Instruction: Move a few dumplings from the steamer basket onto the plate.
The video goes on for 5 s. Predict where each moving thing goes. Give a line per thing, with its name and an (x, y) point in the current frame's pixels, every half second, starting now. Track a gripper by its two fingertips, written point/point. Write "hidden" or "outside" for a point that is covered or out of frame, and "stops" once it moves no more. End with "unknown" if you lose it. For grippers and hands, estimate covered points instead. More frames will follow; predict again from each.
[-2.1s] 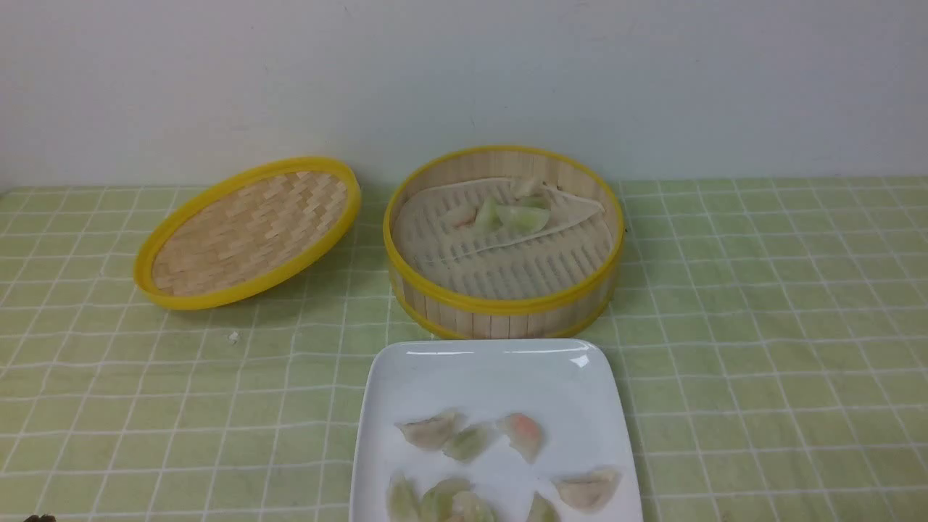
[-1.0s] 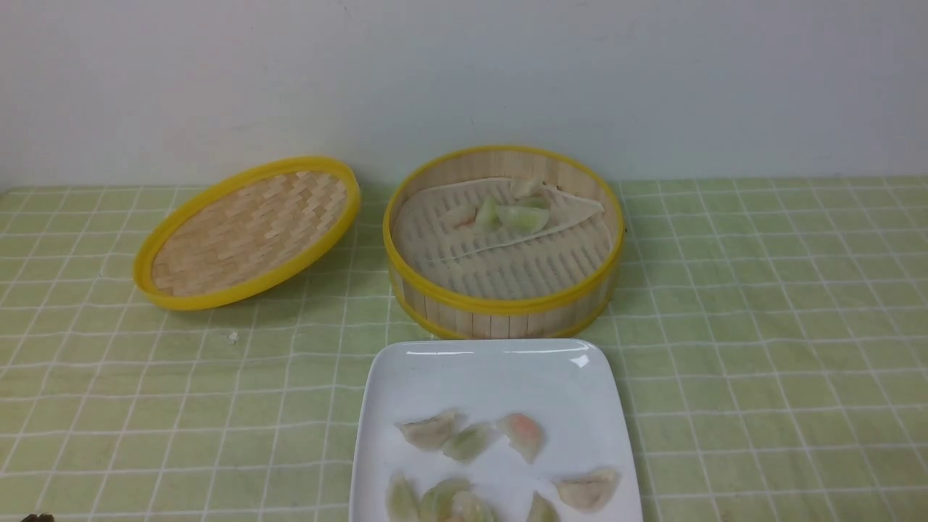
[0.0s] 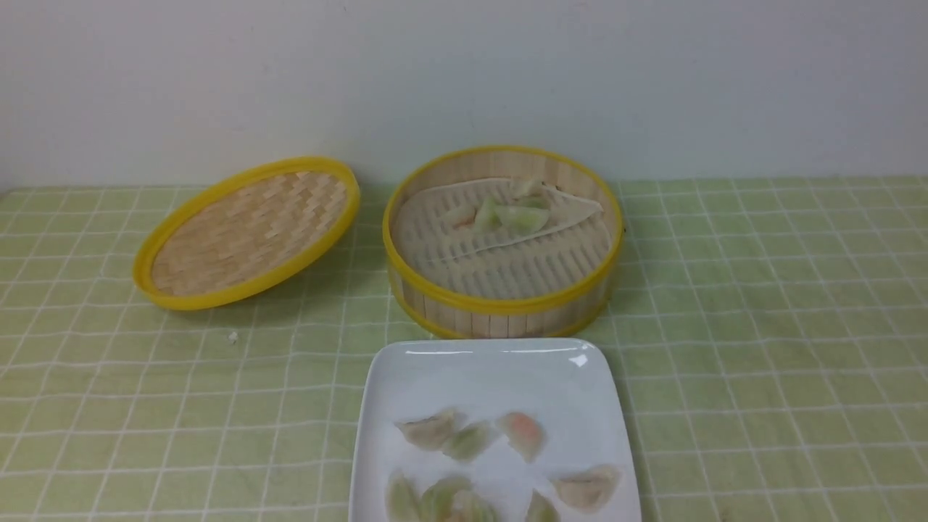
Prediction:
pink dumpling: (460, 218) (460, 218) (460, 218) (460, 218) hidden hidden (474, 49) (469, 223) (464, 397) (455, 390) (450, 397)
robot's left gripper: outside (307, 162)/(307, 162) (425, 145)/(425, 145) (459, 204)/(464, 208) (457, 211)/(478, 230) (442, 200)/(452, 209) (487, 39)/(505, 44) (466, 362)/(483, 373) (451, 371)/(489, 402) (411, 270)/(411, 270) (261, 264)/(261, 264)
robot's right gripper: outside outside outside outside outside outside outside outside outside (705, 173)/(705, 173) (560, 161)/(573, 155)

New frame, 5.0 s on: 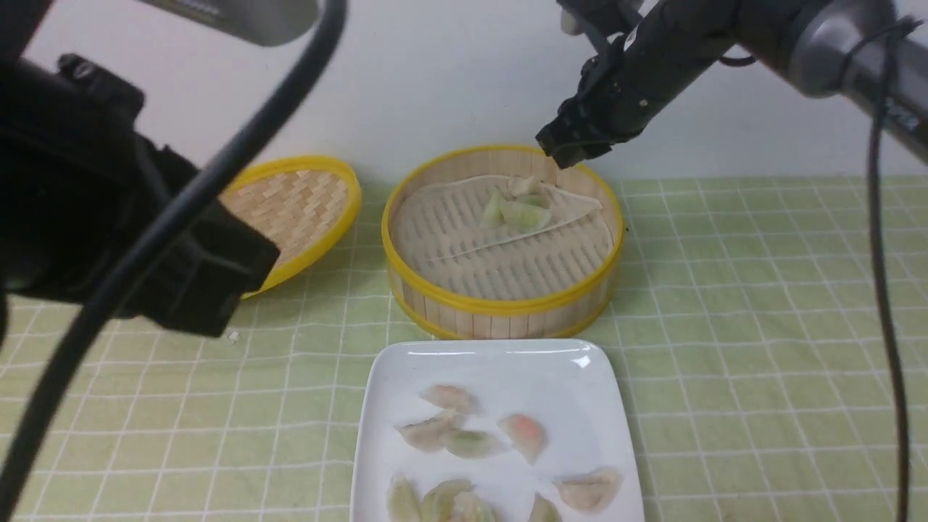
pale green dumpling: (523, 219) (523, 219) (522, 176) (542, 192) (547, 327) (555, 388) (578, 379) stops
green dumpling: (532, 202) hidden hidden (532, 202) (532, 202) (532, 202) (532, 202) (538, 192) (545, 179) (555, 116) (596, 306)
robot's left gripper: (261, 264)/(261, 264) (162, 333)/(162, 333) (141, 318)/(141, 318) (130, 310)/(130, 310) (125, 306)/(125, 306) (125, 306)/(125, 306) (125, 305)/(125, 305) (124, 305)/(124, 305) (123, 304)/(123, 304) (123, 304)/(123, 304) (132, 311)/(132, 311)
robot's right gripper: (560, 161)/(573, 155) (524, 220)/(555, 202) (534, 205)/(541, 201) (552, 118)/(561, 114) (579, 382)/(589, 377) (543, 332)/(579, 312) (538, 163)/(571, 148) (518, 203)/(546, 188) (522, 200)/(531, 195) (534, 111)/(545, 108) (571, 290)/(584, 283)

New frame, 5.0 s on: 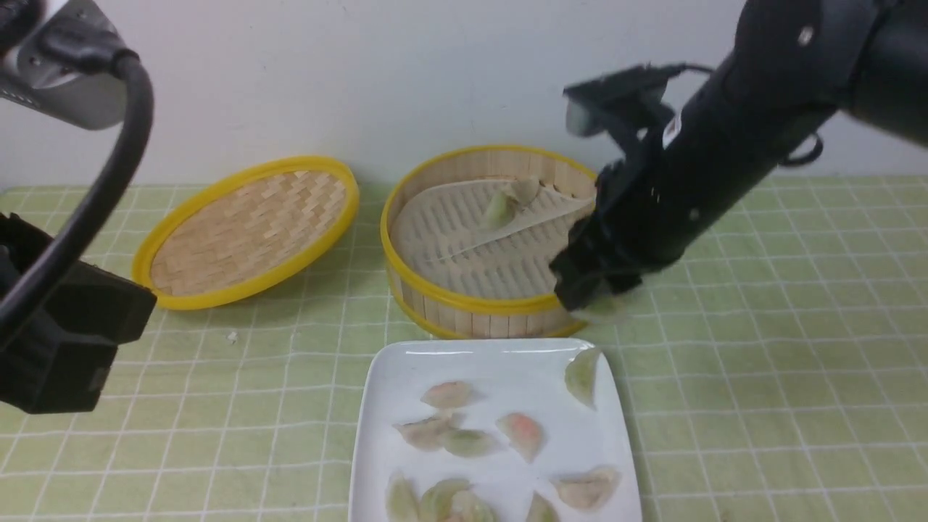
green dumpling: (596, 306) (563, 442) stops
robot's left gripper: (132, 311)/(132, 311) (133, 312)/(133, 312) (133, 312)/(133, 312) (139, 301)/(139, 301) (110, 264)/(110, 264) outside outside outside outside stops
robot's right gripper: (571, 290)/(584, 283) (541, 376)/(577, 361) (665, 229)/(674, 225) outside outside outside outside outside outside outside outside

